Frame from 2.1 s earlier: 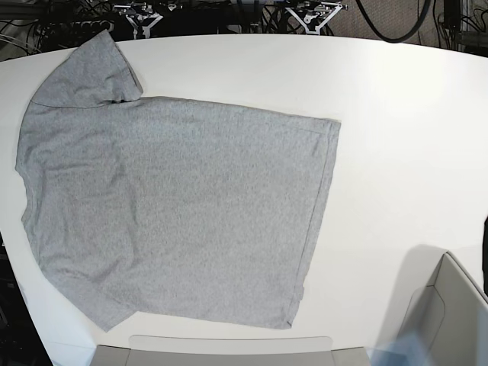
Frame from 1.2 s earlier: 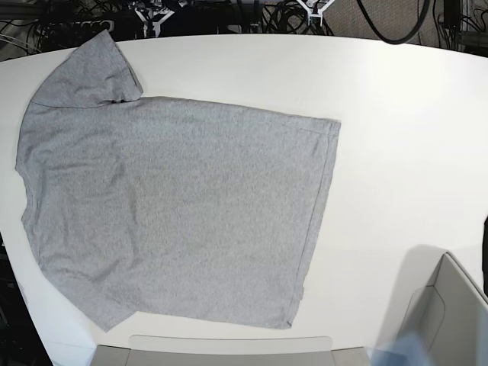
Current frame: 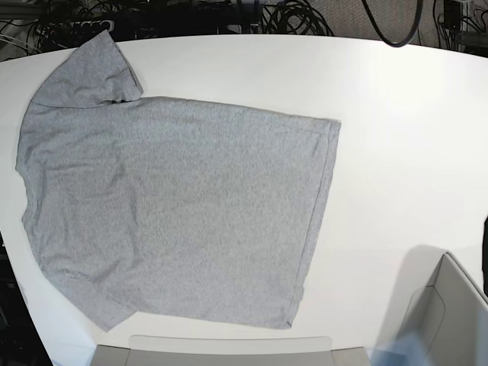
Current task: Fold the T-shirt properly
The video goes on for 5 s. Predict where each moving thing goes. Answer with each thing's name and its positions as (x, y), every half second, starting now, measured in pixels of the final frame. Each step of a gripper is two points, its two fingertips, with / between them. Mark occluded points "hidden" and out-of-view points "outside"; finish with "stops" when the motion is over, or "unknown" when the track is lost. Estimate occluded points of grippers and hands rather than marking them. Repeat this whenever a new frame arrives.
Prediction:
robot's left gripper: outside outside (475, 55)/(474, 55) outside (458, 170)/(457, 170) (419, 135)/(415, 134) (486, 226)/(483, 227) (407, 285)/(402, 284) (342, 319)/(336, 318) (278, 281)/(269, 272) (278, 240)/(266, 222)
robot's right gripper: outside outside (135, 26)/(135, 26) (96, 65)/(96, 65) (94, 76)/(94, 76) (71, 80)/(66, 79) (65, 86)/(60, 84) (65, 86)/(59, 85) (62, 91)/(57, 90) stops

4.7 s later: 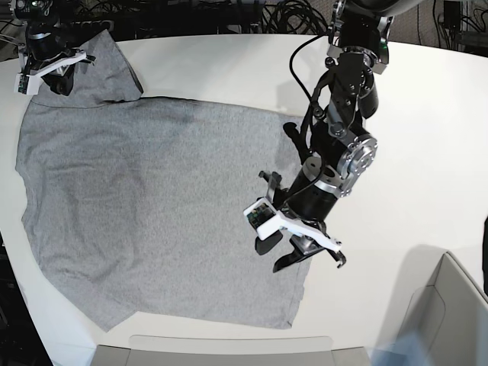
grey T-shirt: (167, 199) (167, 199) (167, 199) (167, 199) (167, 199) (167, 199) (167, 199) (167, 199) (168, 198) (173, 193) (186, 172)
robot's left gripper: (280, 263)/(267, 245) (304, 209)/(292, 193) (338, 155)/(324, 143) (337, 145)/(322, 132) (333, 142)/(318, 129) (351, 132)/(334, 126) (366, 128)/(351, 126) (337, 129)/(324, 127) (322, 139)/(313, 138) (339, 117)/(337, 116) (375, 93)/(373, 93)
robot's right gripper: (61, 94)/(56, 93) (48, 92)/(43, 91) (23, 48)/(15, 46) (48, 65)/(41, 62) (65, 78)/(59, 74) (80, 79)/(75, 76) (79, 73)/(73, 70) (78, 75)/(72, 72) (86, 83)/(81, 81) (79, 73)/(78, 73) (67, 45)/(66, 45)

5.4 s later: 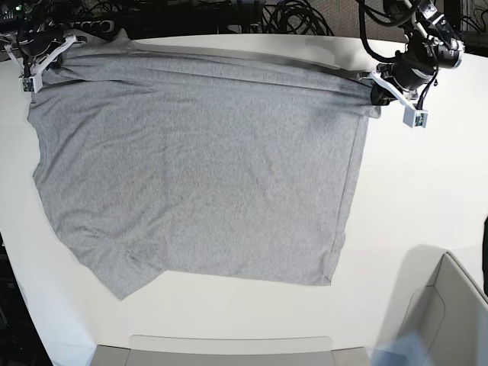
grey T-shirt: (191, 165) (192, 177) (193, 189) (194, 194) (194, 195) (194, 196) (191, 197) (188, 199) stops
robot's left gripper: (376, 95)/(374, 95) (365, 128)/(363, 128) (347, 158)/(345, 159) (346, 178)/(344, 178) (339, 180)/(338, 180) (338, 180)/(336, 181) (346, 196)/(340, 197) (347, 195)/(342, 196) (353, 186)/(347, 187) (348, 173)/(343, 174) (350, 174)/(344, 174)
robot's right gripper: (54, 63)/(53, 63) (39, 93)/(38, 93) (47, 133)/(46, 133) (55, 152)/(54, 152) (61, 164)/(60, 164) (66, 172)/(65, 172) (61, 186)/(55, 186) (52, 172)/(41, 172) (25, 193)/(14, 191) (42, 114)/(33, 110) (24, 120)/(15, 116)

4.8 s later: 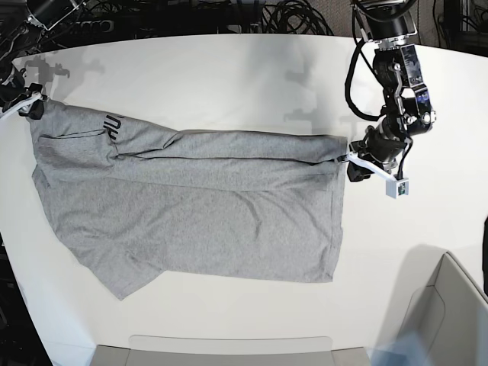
grey T-shirt: (186, 200) (186, 200) (186, 200) (186, 200) (187, 200) (201, 193) (219, 176) (219, 165) (216, 156) (213, 149) (212, 148)
robot's left gripper: (349, 174)/(343, 174) (349, 174)/(344, 174) (347, 159)/(335, 161) (335, 154)/(323, 155) (322, 150)/(321, 150) (349, 129)/(347, 130) (381, 106)/(380, 106) (394, 78)/(392, 78) (405, 75)/(394, 75) (423, 77)/(412, 78) (433, 87)/(422, 87)
robot's right gripper: (40, 116)/(31, 113) (32, 116)/(25, 112) (33, 120)/(26, 115) (33, 119)/(26, 114) (39, 125)/(37, 125) (51, 123)/(48, 123) (54, 116)/(52, 116) (55, 103)/(52, 104) (55, 102)/(48, 104) (36, 93)/(29, 95) (29, 82)/(19, 84)

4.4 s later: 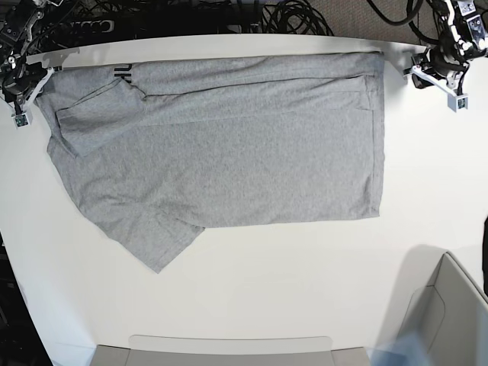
grey T-shirt: (213, 149) (212, 148) (211, 148) (210, 148) (208, 148) (204, 130) stops
robot's left gripper: (423, 75)/(412, 76) (432, 87)/(421, 88) (437, 111)/(426, 111) (372, 187)/(361, 186) (354, 165)/(345, 165) (373, 134)/(363, 132) (369, 141)/(360, 139) (365, 145)/(356, 143) (365, 145)/(355, 144) (381, 193)/(369, 193) (381, 174)/(368, 174)
robot's right gripper: (36, 93)/(29, 94) (31, 84)/(21, 86) (8, 111)/outside (86, 200)/(75, 204) (112, 171)/(102, 175) (92, 158)/(81, 163) (92, 227)/(82, 230) (109, 216)/(100, 217) (112, 211)/(109, 212) stops

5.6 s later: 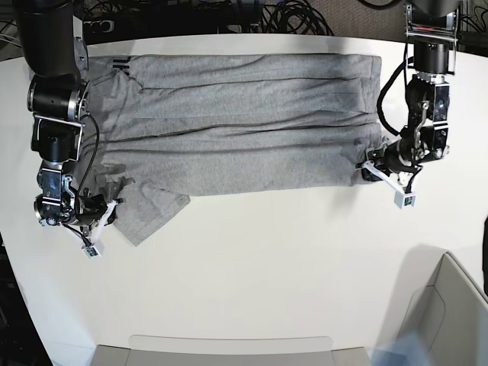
grey T-shirt: (204, 130) (205, 132) (210, 136) (211, 139) (212, 140) (210, 136) (209, 126) (207, 120) (205, 115) stops
robot's left gripper: (370, 167)/(357, 168) (363, 179)/(362, 179) (376, 196)/(375, 197) (376, 205)/(374, 205) (376, 209)/(375, 209) (373, 192)/(372, 192) (370, 172)/(368, 172) (383, 152)/(381, 151) (382, 131)/(380, 131) stops
robot's right gripper: (111, 211)/(110, 212) (111, 213)/(110, 213) (110, 229)/(110, 230) (100, 243)/(99, 244) (90, 246)/(90, 246) (86, 236)/(85, 236) (72, 208)/(71, 209) (62, 185)/(62, 185) (57, 169)/(56, 169) (61, 184)/(55, 186) (108, 186)/(97, 191)

